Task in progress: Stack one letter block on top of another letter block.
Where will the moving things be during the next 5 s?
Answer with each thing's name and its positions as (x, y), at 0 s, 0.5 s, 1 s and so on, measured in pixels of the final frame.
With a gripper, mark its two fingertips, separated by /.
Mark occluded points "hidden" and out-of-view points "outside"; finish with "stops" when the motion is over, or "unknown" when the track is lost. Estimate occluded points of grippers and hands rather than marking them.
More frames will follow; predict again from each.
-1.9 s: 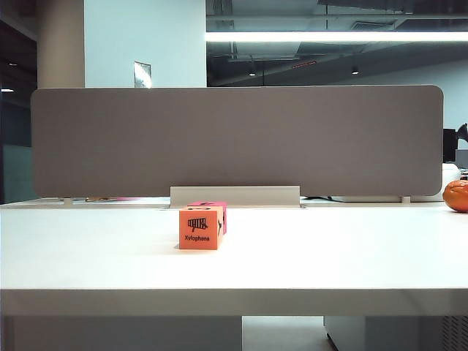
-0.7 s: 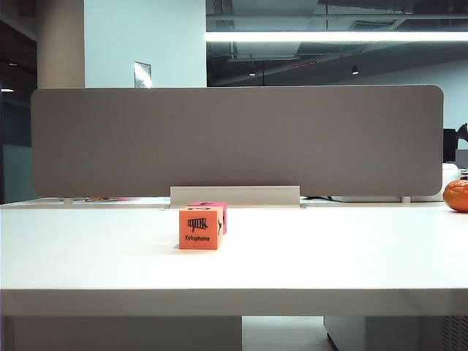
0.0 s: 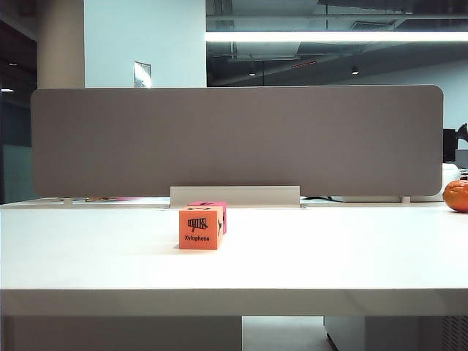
orange xylophone letter block: (201, 228) (201, 228) (201, 228) (201, 228) (201, 228) (201, 228) (201, 228) (201, 228) (201, 228) (202, 228) (214, 177)
robot's left gripper: outside outside outside outside (42, 32)/(53, 26) (132, 119)/(143, 116) (190, 165)/(218, 160) (184, 178)/(234, 176) (178, 222)/(232, 218) (192, 229)/(218, 227) (203, 177)/(229, 172)

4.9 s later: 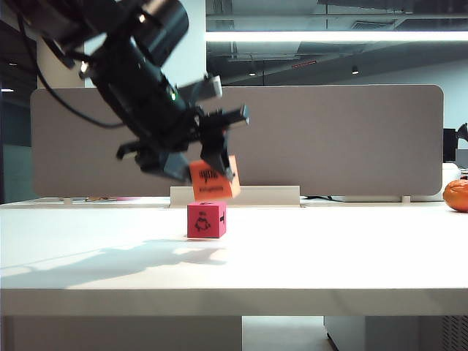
orange xylophone letter block: (214, 178) (211, 166) (208, 157) (205, 180) (201, 186) (201, 187) (203, 187) stops
robot's left gripper: (203, 183)/(229, 178) (208, 138)/(232, 133) (196, 159)/(218, 155) (195, 187)/(218, 184) (192, 188)/(221, 184) (187, 188)/(227, 183) (187, 188)/(227, 183) (189, 190)/(229, 182) (191, 189)/(231, 182) (186, 197)/(228, 189) (175, 183)/(219, 177)

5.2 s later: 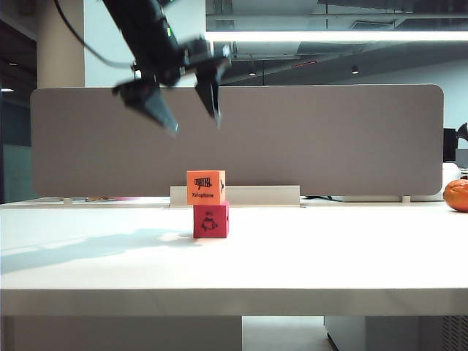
robot's left gripper: (177, 132)/(216, 124) (179, 50)/(180, 50) (130, 19)/(132, 19) (73, 11)/(75, 10) outside/(0, 30) outside outside outside stops

